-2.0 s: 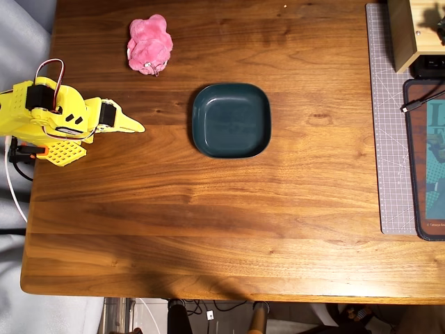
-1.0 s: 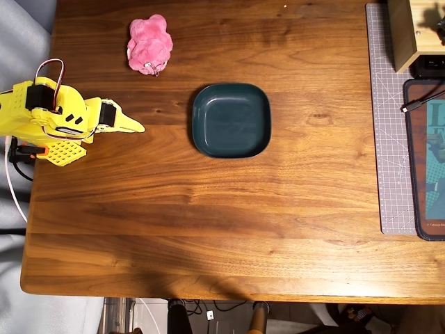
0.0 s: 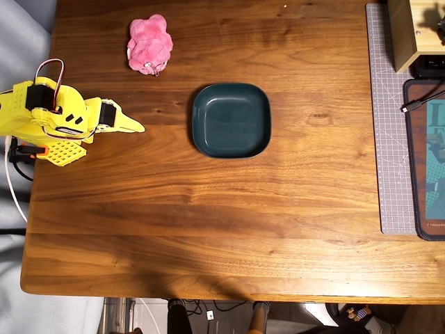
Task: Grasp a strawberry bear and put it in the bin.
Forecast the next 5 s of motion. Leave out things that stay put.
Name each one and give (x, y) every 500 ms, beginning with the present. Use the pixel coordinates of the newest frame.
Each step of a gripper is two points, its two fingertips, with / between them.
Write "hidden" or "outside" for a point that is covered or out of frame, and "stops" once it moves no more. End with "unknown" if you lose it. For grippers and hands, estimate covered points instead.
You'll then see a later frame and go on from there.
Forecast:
yellow gripper: (144, 129)/(141, 131) (144, 129)/(141, 131) (143, 129)/(140, 130) (142, 127)/(138, 129) (168, 90)/(156, 96) (194, 54)/(174, 63) (204, 36)/(177, 49) (194, 32)/(166, 45) (177, 45)/(146, 58) (183, 33)/(151, 47) (172, 47)/(140, 59)

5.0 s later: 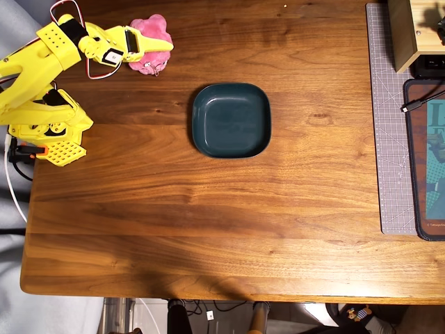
yellow gripper: (172, 47)/(140, 59) (165, 46)/(135, 61) (155, 38)/(126, 56) (170, 58)/(137, 71) (164, 54)/(133, 69) (153, 37)/(125, 57) (161, 45)/(132, 63) (161, 48)/(132, 66) (161, 47)/(134, 69) (153, 37)/(133, 71) (139, 31)/(126, 71)

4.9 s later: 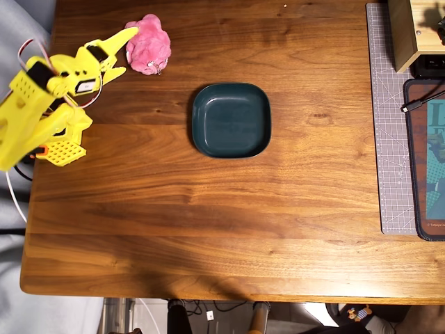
yellow gripper: (138, 29)/(125, 70) (145, 38)/(127, 75) (174, 60)/(139, 80) (164, 41)/(127, 68) (162, 37)/(124, 64) (146, 42)/(127, 54) (142, 47)/(132, 52) (157, 36)/(148, 41) (181, 32)/(154, 47) (169, 33)/(140, 49) (176, 47)/(143, 61)

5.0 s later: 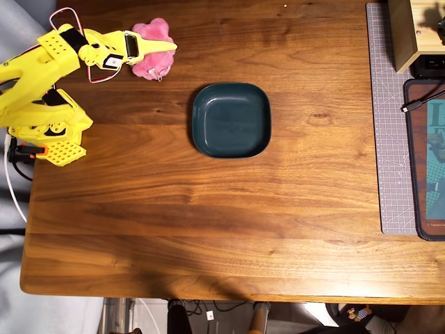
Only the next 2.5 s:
yellow gripper: (176, 47)/(143, 61) (175, 53)/(140, 66) (175, 59)/(138, 72) (173, 62)/(135, 75) (163, 54)/(134, 66) (158, 49)/(133, 61)

